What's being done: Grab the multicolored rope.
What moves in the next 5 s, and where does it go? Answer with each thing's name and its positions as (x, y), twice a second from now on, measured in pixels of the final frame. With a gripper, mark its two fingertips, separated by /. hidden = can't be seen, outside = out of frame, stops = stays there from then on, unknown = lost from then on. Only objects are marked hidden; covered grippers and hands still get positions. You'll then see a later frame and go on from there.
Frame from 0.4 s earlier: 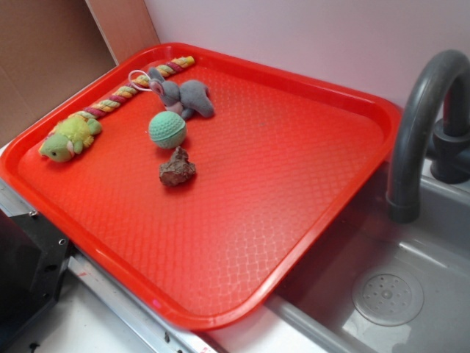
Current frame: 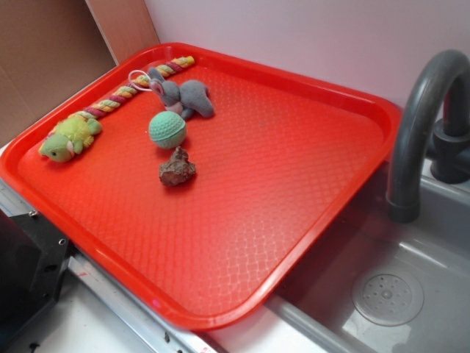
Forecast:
multicolored rope: (115, 100) (115, 100) (115, 100) (115, 100) (115, 100) (115, 100) (115, 101) (116, 102) (115, 99) (108, 84) (95, 51)
gray plush bunny: (184, 96) (184, 96) (184, 96) (184, 96) (184, 96) (184, 96) (183, 95) (181, 93) (175, 90) (182, 95) (184, 96)
green plush turtle: (70, 138) (70, 138) (70, 138) (70, 138) (70, 138) (70, 138) (70, 138) (70, 138) (70, 138) (72, 138) (84, 138)
robot's right gripper: outside outside/(27, 22) (25, 23)/(45, 44) (64, 42)/(81, 60) (103, 70)/(121, 83) (130, 85)/(144, 101) (135, 97)/(147, 115) (131, 99)/(145, 115) (133, 102)/(140, 111) (121, 99)/(130, 105) (93, 16)/(107, 21)

